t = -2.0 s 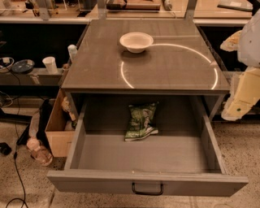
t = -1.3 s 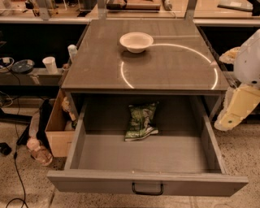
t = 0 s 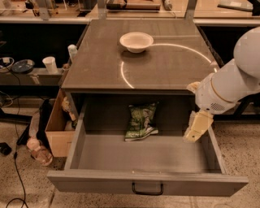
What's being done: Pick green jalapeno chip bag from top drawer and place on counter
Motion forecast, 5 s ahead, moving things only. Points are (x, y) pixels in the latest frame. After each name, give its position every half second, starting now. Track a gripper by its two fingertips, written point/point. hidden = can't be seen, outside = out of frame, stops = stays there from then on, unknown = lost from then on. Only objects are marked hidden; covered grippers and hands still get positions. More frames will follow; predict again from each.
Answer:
robot gripper with yellow fingers: (186, 140)/(188, 88) (180, 144)/(180, 97) (177, 149)/(179, 103) (173, 153)/(177, 107) (164, 153)/(168, 111) (154, 153)/(158, 116) (151, 154)/(157, 117) (150, 158)/(159, 120) (148, 165)/(160, 126) (145, 167)/(158, 128) (139, 159)/(151, 121)

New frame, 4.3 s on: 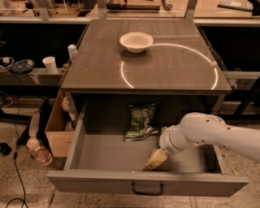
green jalapeno chip bag: (141, 121) (141, 121) (139, 121) (138, 120) (137, 120) (135, 121) (132, 124) (133, 125) (134, 126) (139, 132) (141, 133)
robot gripper with yellow fingers: (147, 167)/(160, 129) (142, 162)/(154, 124) (134, 153)/(145, 115) (133, 151)/(144, 113) (133, 148)/(143, 114) (134, 143)/(142, 116) (135, 134)/(139, 122) (137, 134)/(141, 123) (138, 135)/(142, 125) (143, 139)/(147, 129) (148, 136)/(151, 127)

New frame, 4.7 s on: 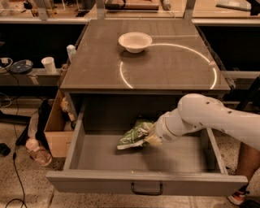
green jalapeno chip bag: (140, 134) (142, 133) (143, 124) (143, 117) (145, 108) (147, 96) (149, 83) (147, 86) (142, 82) (136, 73) (132, 63)
robot gripper with yellow fingers: (145, 139)/(149, 130) (150, 134)/(152, 125) (152, 124)/(154, 114) (152, 115)/(155, 105) (154, 105)/(157, 95) (157, 92)/(160, 81) (160, 78)/(163, 66) (158, 81)/(161, 70) (151, 78)/(154, 67) (144, 69)/(147, 60) (139, 59)/(141, 50)

